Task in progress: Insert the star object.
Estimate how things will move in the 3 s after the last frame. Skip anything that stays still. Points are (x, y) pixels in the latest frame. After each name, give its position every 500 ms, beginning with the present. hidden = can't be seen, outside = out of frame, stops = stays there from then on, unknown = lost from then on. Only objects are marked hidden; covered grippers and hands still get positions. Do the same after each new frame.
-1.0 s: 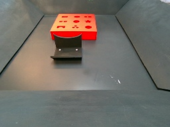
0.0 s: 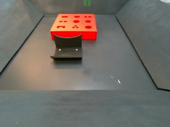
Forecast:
green star-shaped peg: (87, 3) (86, 4) (86, 8) (87, 10) stops

